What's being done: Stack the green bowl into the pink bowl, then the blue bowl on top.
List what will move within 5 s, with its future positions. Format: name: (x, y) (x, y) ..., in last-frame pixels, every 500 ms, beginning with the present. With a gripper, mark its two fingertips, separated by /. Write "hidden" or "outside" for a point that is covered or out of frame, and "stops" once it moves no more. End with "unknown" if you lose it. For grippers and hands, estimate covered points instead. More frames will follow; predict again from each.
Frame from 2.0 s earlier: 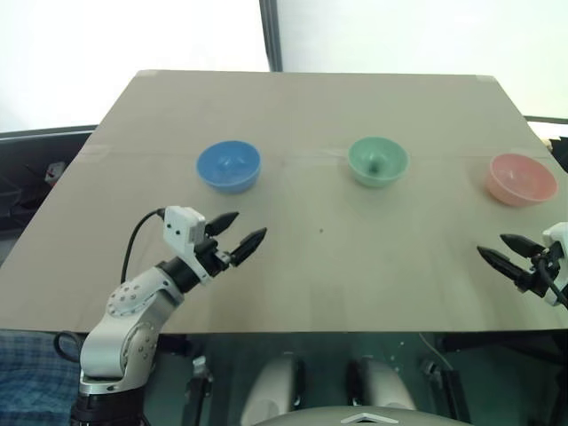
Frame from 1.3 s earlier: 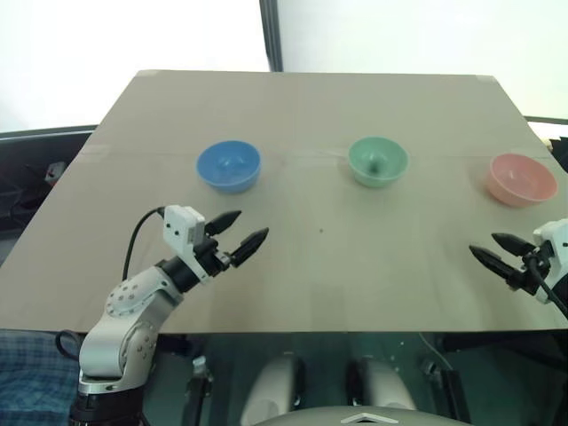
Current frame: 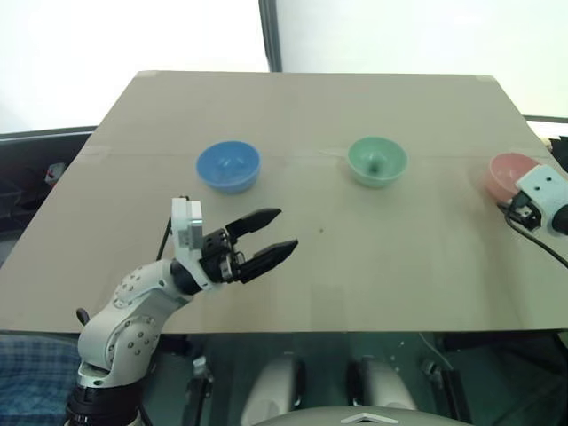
pink bowl: (521, 180) (522, 178) (499, 177) (359, 218) (343, 228) (334, 234) (328, 235) stops
green bowl: (377, 162) (377, 162) (377, 162) (377, 162) (377, 162) (377, 162) (370, 161) (374, 160) (385, 156) (354, 171) (330, 216)
left gripper: (282, 210)/(298, 241) (288, 213)/(304, 245) (285, 216)/(302, 247) (261, 229)/(276, 258) (250, 223)/(267, 252) (247, 218)/(264, 247) (240, 206)/(259, 232) (227, 193)/(249, 217) (226, 190)/(248, 214) (230, 188)/(252, 212) (237, 187)/(257, 212)
right gripper: (515, 188)/(496, 205) (508, 189)/(493, 204) (490, 193)/(475, 203) (365, 240)/(352, 254) (366, 212)/(352, 236) (381, 168)/(366, 204) (373, 170)/(363, 189) (376, 174)/(370, 187) (376, 170)/(371, 180) (361, 191)/(353, 206) (342, 208)/(338, 235)

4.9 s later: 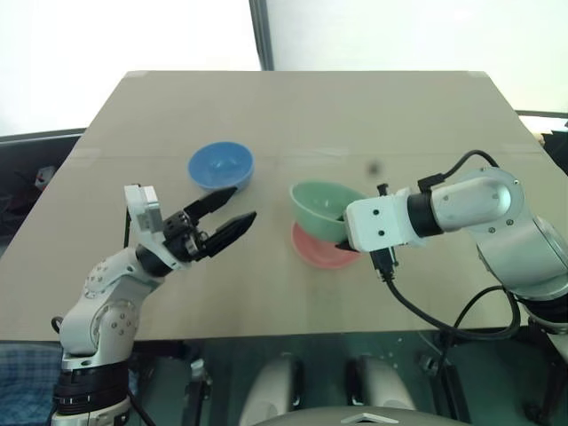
green bowl: (329, 211) (335, 233) (336, 235) stops
blue bowl: (219, 168) (219, 168) (222, 168) (224, 168) (223, 167) (223, 166) (226, 166) (226, 165) (228, 166) (221, 165) (231, 164)
left gripper: (237, 187)/(257, 212) (237, 188)/(257, 212) (233, 178)/(257, 200) (230, 174)/(255, 194) (228, 179)/(252, 191) (227, 184)/(248, 189) (230, 185)/(251, 192) (237, 180)/(260, 203) (235, 182)/(253, 197) (233, 181)/(246, 187) (246, 179)/(258, 183)
right gripper: (338, 219)/(335, 246) (356, 162)/(350, 193) (402, 151)/(396, 180) (445, 161)/(439, 186) (455, 170)/(449, 196) (465, 178)/(459, 206) (470, 183)/(463, 210) (470, 185)/(463, 213) stops

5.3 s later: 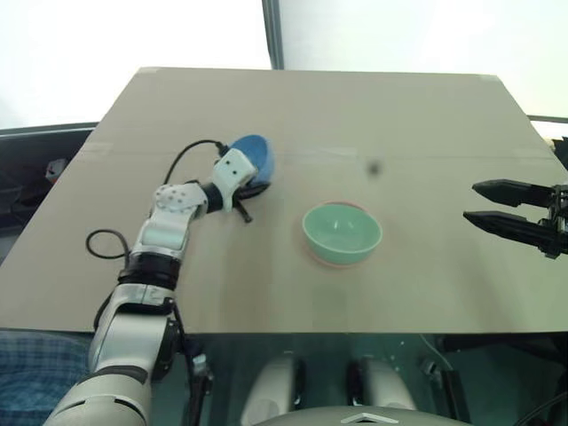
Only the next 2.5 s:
blue bowl: (246, 163) (316, 161) (338, 210) (339, 222) stops
left gripper: (259, 179)/(271, 184) (312, 185)/(325, 197) (333, 216)/(336, 240) (313, 194)/(315, 223) (257, 200)/(268, 220) (245, 224)/(257, 243)
right gripper: (471, 186)/(463, 213) (474, 187)/(465, 214) (477, 187)/(468, 214) (479, 190)/(469, 216) (479, 202)/(470, 226) (478, 213)/(470, 237)

